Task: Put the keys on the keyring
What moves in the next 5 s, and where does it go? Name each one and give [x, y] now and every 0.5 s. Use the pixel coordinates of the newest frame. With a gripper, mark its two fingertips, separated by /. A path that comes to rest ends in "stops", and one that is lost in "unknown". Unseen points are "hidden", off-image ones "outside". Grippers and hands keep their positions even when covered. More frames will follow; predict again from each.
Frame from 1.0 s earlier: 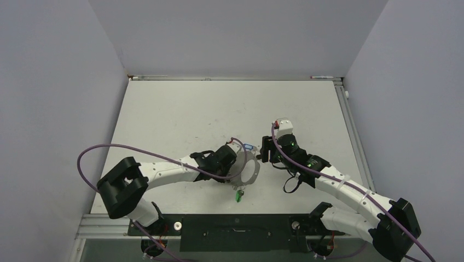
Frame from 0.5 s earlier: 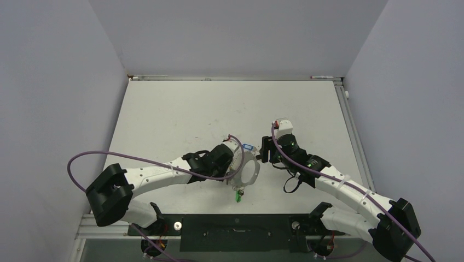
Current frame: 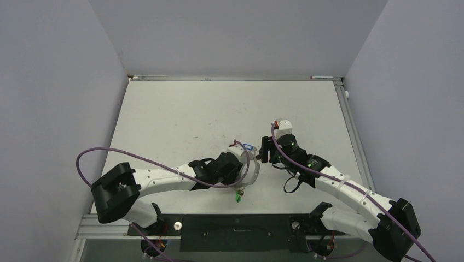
large metal keyring: [244, 169] [244, 169] [244, 169] [244, 169] [244, 169] [241, 163] [212, 147] [217, 151] [218, 158] [218, 163] [218, 166]
key with green tag: [239, 195] [239, 195] [239, 195] [239, 195] [239, 195] hidden hidden hidden [230, 167] [230, 180] [232, 186]
robot's left gripper: [227, 172]/[235, 177] [227, 174]/[231, 179] [226, 170]/[233, 179] [227, 171]/[231, 177] [231, 173]/[232, 174] [231, 155]/[232, 156] [210, 129]/[211, 130] [194, 127]/[196, 128] [225, 142]/[226, 143] [232, 159]/[233, 161] [226, 149]/[238, 165]
robot's right gripper: [260, 151]/[274, 148] [260, 151]/[273, 148] [259, 152]/[273, 149] [259, 152]/[273, 149] [259, 152]/[273, 149] [261, 150]/[274, 147] [261, 149]/[274, 147] [260, 150]/[273, 147] [264, 147]/[278, 146] [276, 143]/[290, 144] [277, 143]/[291, 144]

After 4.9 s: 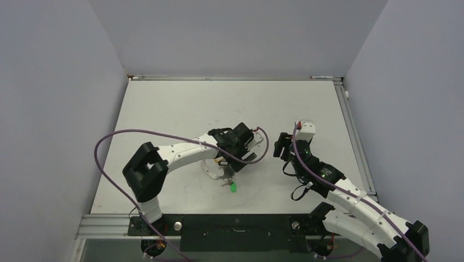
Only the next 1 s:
robot's left gripper: [227, 152]/[238, 167] [187, 138]/[209, 152] [153, 136]/[181, 138]
robot's right gripper: [276, 143]/[291, 144] [268, 144]/[287, 144] [273, 132]/[293, 131]

